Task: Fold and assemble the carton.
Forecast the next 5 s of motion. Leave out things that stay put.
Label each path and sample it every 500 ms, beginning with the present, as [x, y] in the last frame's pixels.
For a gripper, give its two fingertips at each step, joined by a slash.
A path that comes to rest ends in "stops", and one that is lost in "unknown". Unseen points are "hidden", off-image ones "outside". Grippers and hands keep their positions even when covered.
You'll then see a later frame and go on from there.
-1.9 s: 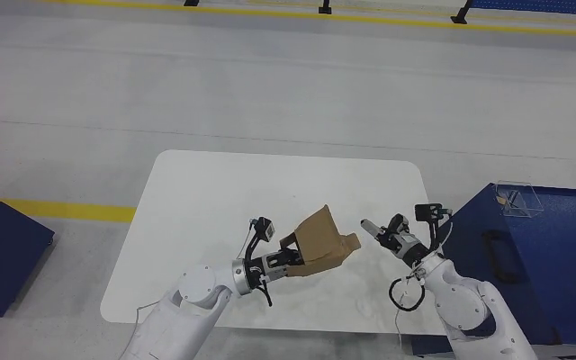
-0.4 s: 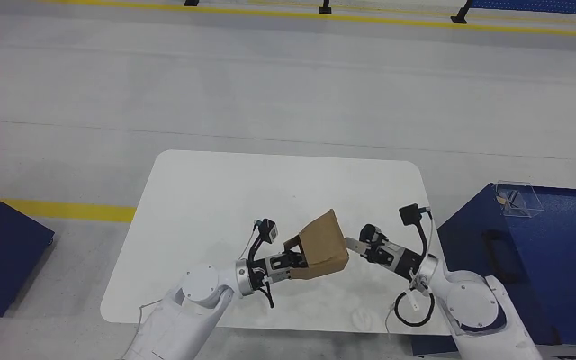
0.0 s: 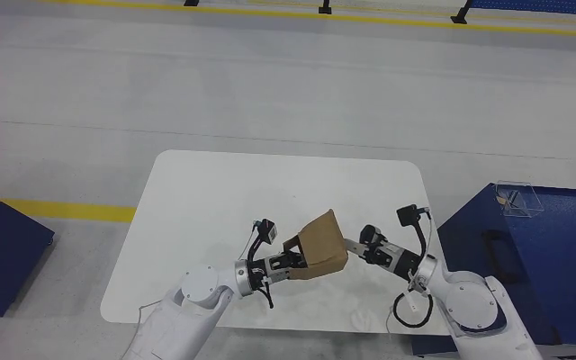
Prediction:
robot's right gripper: [342, 244]/[361, 234] [341, 243]/[360, 234] [337, 243]/[359, 234] [334, 243]/[357, 233] [355, 225]/[375, 225] [340, 244]/[359, 241] [339, 242]/[357, 237] [337, 242]/[358, 236] [335, 242]/[358, 235] [341, 233]/[360, 229] [338, 242]/[362, 243]

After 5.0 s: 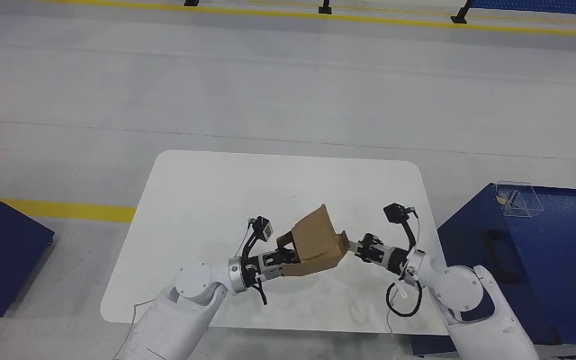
robot's left gripper: [315, 252]/[315, 252] [317, 255]/[317, 255] [319, 255]/[319, 255] [319, 255]/[319, 255] [318, 255]/[318, 255] [317, 255]/[317, 255] [318, 257]/[318, 257] [319, 259]/[319, 259] stops
robot's right gripper: [338, 242]/[362, 243] [339, 243]/[358, 242] [337, 242]/[357, 239] [335, 243]/[356, 239] [333, 242]/[353, 238] [341, 243]/[359, 241] [334, 245]/[350, 241] [331, 247]/[347, 243] [351, 226]/[363, 229] [401, 190]/[410, 201] [401, 190]/[410, 201]

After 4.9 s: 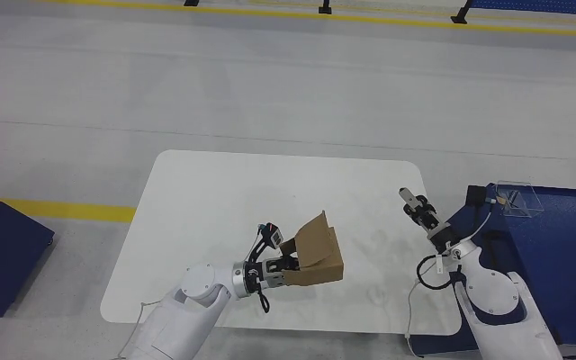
brown cardboard carton: [314, 254] [326, 244] [322, 235] [299, 245] [296, 253] [284, 262] [287, 269] [294, 271] stops
robot's left gripper: [322, 263]/[321, 263] [330, 255]/[329, 254] [331, 252]/[331, 252] [312, 266]/[312, 266] [310, 273]/[309, 273] [297, 285]/[297, 285] [307, 286]/[301, 280] [351, 296]/[311, 246] [334, 264]/[321, 212] [312, 255]/[304, 218] [312, 254]/[303, 217]

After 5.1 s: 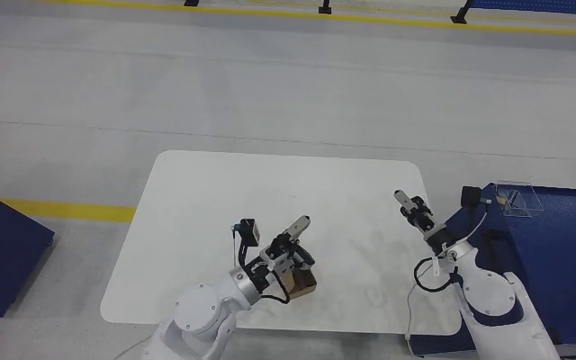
brown cardboard carton: [294, 271] [294, 271] [294, 271] [294, 269] [294, 270] [294, 270] [293, 265] [292, 256] stops
robot's left gripper: [310, 251]/[305, 216] [235, 278]/[279, 258] [244, 287]/[290, 271] [246, 285]/[291, 269] [229, 273]/[271, 250] [223, 278]/[264, 253] [232, 279]/[273, 256] [240, 280]/[281, 259] [249, 293]/[292, 274] [247, 291]/[289, 270] [282, 278]/[298, 252]
robot's right gripper: [396, 192]/[407, 202] [325, 238]/[363, 229] [304, 263]/[343, 250] [297, 266]/[336, 252] [315, 256]/[354, 241] [324, 290]/[359, 268] [310, 295]/[344, 272] [314, 267]/[351, 255] [329, 244]/[368, 240] [332, 242]/[369, 242] [333, 239]/[370, 241]

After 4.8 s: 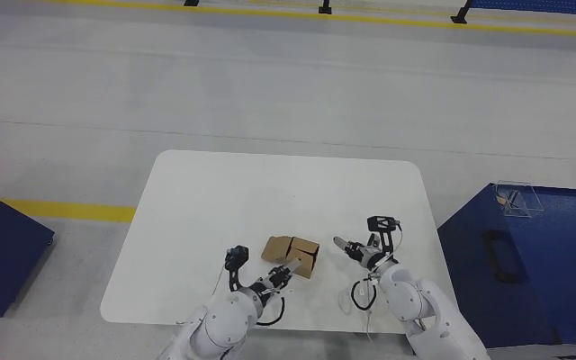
robot's left gripper: [269, 284]/[300, 258] [281, 269]/[287, 245] [283, 270]/[272, 239] [278, 263]/[265, 235] [272, 252]/[256, 228] [271, 240]/[250, 233] [273, 239]/[255, 228] [272, 246]/[259, 225] [275, 238]/[259, 216] [285, 228]/[267, 213] [294, 237]/[281, 229]

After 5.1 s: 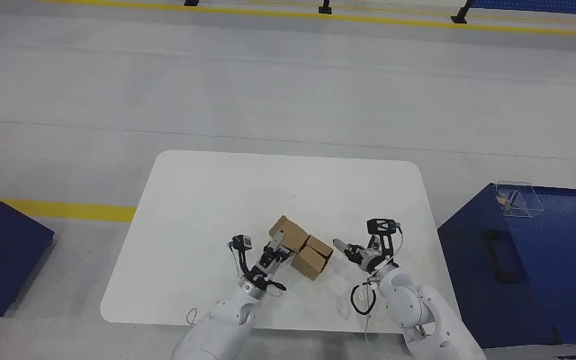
brown cardboard carton: [303, 249] [304, 250] [305, 251] [305, 251] [305, 251] [304, 249] [299, 242] [296, 239] [296, 239] [298, 240] [302, 240]
robot's left gripper: [292, 238]/[280, 232] [290, 239]/[283, 241] [287, 245]/[281, 245] [279, 243]/[276, 237] [277, 245]/[276, 232] [281, 240]/[279, 226] [281, 243]/[277, 230] [279, 246]/[266, 232] [278, 247]/[264, 232] [273, 235]/[260, 218] [277, 218]/[264, 214]
robot's right gripper: [332, 241]/[371, 242] [332, 241]/[371, 242] [332, 241]/[371, 242] [334, 240]/[373, 242] [340, 261]/[380, 255] [327, 256]/[367, 252] [322, 237]/[362, 236] [319, 229]/[358, 230] [321, 231]/[360, 232] [323, 232]/[362, 233] [324, 236]/[363, 237]

